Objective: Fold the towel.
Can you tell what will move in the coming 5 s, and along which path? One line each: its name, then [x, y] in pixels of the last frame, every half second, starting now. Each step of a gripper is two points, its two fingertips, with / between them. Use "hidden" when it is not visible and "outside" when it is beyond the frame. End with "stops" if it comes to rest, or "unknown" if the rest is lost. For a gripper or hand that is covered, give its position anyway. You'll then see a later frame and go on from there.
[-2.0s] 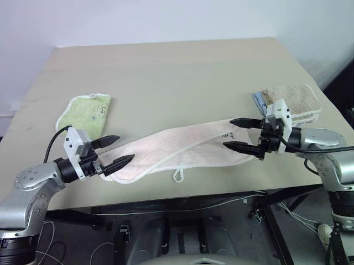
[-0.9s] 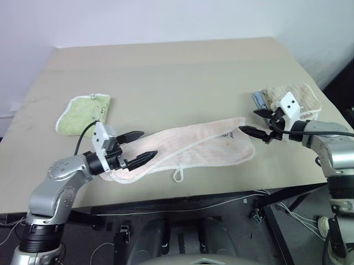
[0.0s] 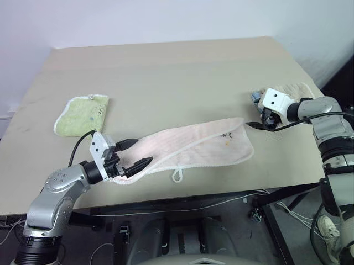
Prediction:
pink towel: [177, 149] [176, 149] [176, 149] [174, 143] [170, 129] [167, 123] [167, 121] [167, 104] [166, 82] [165, 60] [166, 104]
left gripper: [138, 140]/[153, 157] [138, 140]/[153, 157] [135, 140]/[150, 158] [129, 146]/[144, 164] [120, 157]/[134, 177] [129, 161]/[143, 183] [124, 161]/[137, 182] [115, 127]/[123, 139] [102, 84]/[106, 91] [88, 40]/[89, 43] [94, 105]/[96, 107]
right gripper: [254, 101]/[246, 123] [241, 100]/[235, 122] [231, 109]/[230, 120] [225, 97]/[225, 101] [221, 52]/[219, 59] [213, 36]/[211, 45] [211, 34]/[210, 44] [222, 30]/[221, 38] [235, 25]/[234, 30] [249, 20]/[248, 23] [253, 85]/[251, 89]

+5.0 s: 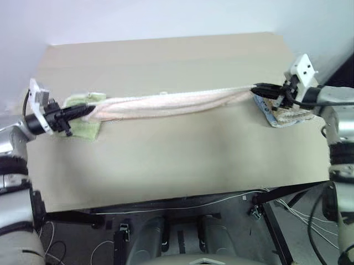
pink towel: [166, 104] [174, 136] [168, 161] [169, 170] [168, 162] [167, 159] stops
left gripper: [94, 105]/[96, 107] [99, 151]/[100, 152] [83, 184]/[84, 185] [86, 188]/[87, 189] [92, 158]/[93, 159] [96, 148]/[99, 151] [94, 146]/[103, 156] [75, 136]/[90, 146] [99, 147]/[107, 162] [145, 146]/[152, 167] [153, 145]/[160, 166]
right gripper: [253, 85]/[251, 89] [263, 142]/[261, 147] [265, 173]/[263, 178] [270, 177]/[269, 182] [258, 151]/[256, 156] [246, 137]/[243, 143] [247, 131]/[242, 147] [258, 132]/[249, 149] [266, 141]/[257, 151] [262, 162]/[258, 159] [250, 170]/[246, 163]

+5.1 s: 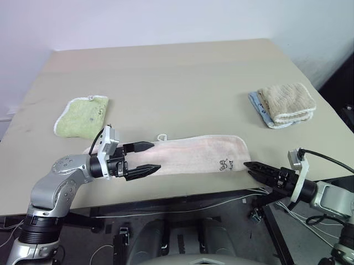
pink towel: [166, 157] [168, 157] [173, 157] [182, 158] [192, 157] [185, 159] [178, 161] [170, 161] [165, 161] [162, 161] [161, 161]
left gripper: [155, 145]/[161, 166] [149, 150]/[157, 171] [144, 145]/[151, 165] [139, 138]/[148, 156] [137, 130]/[148, 146] [138, 133]/[149, 149] [140, 135]/[151, 152] [140, 136]/[150, 153] [154, 134]/[160, 146] [176, 135]/[178, 138] [190, 150]/[192, 152]
right gripper: [247, 171]/[243, 163] [238, 167]/[230, 153] [245, 165]/[240, 159] [256, 162]/[254, 160] [267, 154]/[264, 152] [236, 159]/[234, 158] [206, 164]/[204, 164] [192, 165]/[188, 171] [194, 151]/[191, 158] [202, 134]/[200, 136] [200, 138]/[199, 139]

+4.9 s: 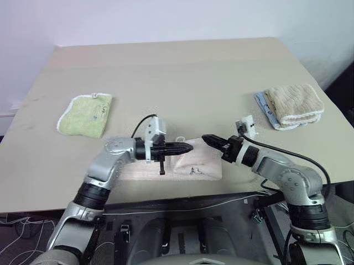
pink towel: [162, 161] [158, 162] [158, 162] [159, 162] [159, 163] [159, 163] [159, 163] [159, 162] [162, 161] [176, 158] [183, 160]
left gripper: [192, 146]/[194, 148] [184, 167]/[185, 169] [177, 157]/[178, 159] [110, 153]/[122, 167] [85, 167]/[98, 173] [91, 188]/[98, 182] [100, 176]/[105, 169] [101, 172]/[105, 166] [105, 157]/[107, 155] [142, 139]/[144, 138] [178, 152]/[180, 151]
right gripper: [203, 135]/[201, 137] [189, 148]/[188, 150] [192, 143]/[191, 145] [194, 139]/[189, 157] [183, 137]/[178, 161] [179, 135]/[175, 160] [183, 136]/[178, 160] [184, 134]/[178, 158] [188, 130]/[182, 154] [204, 120]/[195, 141] [222, 116]/[209, 135]

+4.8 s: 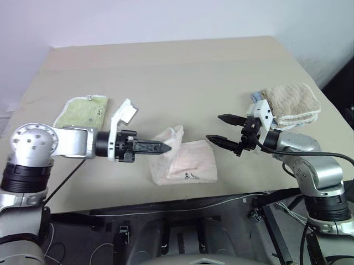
pink towel: [182, 159] [185, 161] [188, 161] stops
left gripper: [170, 149]/[172, 148] [190, 156]/[192, 155] [204, 163]/[205, 162] [213, 167]/[215, 168] [212, 154]/[221, 168] [185, 124]/[192, 137] [186, 153]/[188, 155] [184, 175]/[186, 176] [172, 145]/[176, 152] [164, 161]/[169, 161] [167, 167]/[171, 164]
right gripper: [217, 116]/[206, 136] [228, 116]/[214, 135] [229, 116]/[214, 134] [230, 117]/[215, 134] [230, 114]/[215, 132] [215, 120]/[209, 126] [193, 142]/[192, 144] [190, 159]/[189, 161] [199, 141]/[193, 150] [207, 131]/[199, 147] [216, 129]/[206, 147]

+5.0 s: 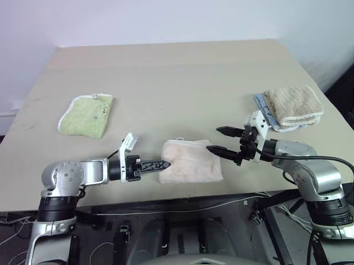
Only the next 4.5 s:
pink towel: [190, 162] [199, 162] [201, 161] [175, 107] [137, 60] [108, 79] [80, 98] [80, 107] [81, 111] [80, 112]
left gripper: [167, 167]/[171, 164] [189, 163]/[196, 160] [192, 163]/[194, 162] [168, 109]/[170, 106] [133, 58]/[134, 55] [105, 78]/[105, 74] [76, 98]/[75, 94] [82, 109]/[80, 101] [88, 120]/[88, 110] [113, 126]/[126, 126]
right gripper: [216, 129]/[206, 147] [221, 126]/[210, 145] [223, 128]/[211, 147] [220, 123]/[209, 142] [218, 119]/[207, 138] [215, 117]/[205, 137] [212, 114]/[203, 135] [212, 115]/[203, 136] stops

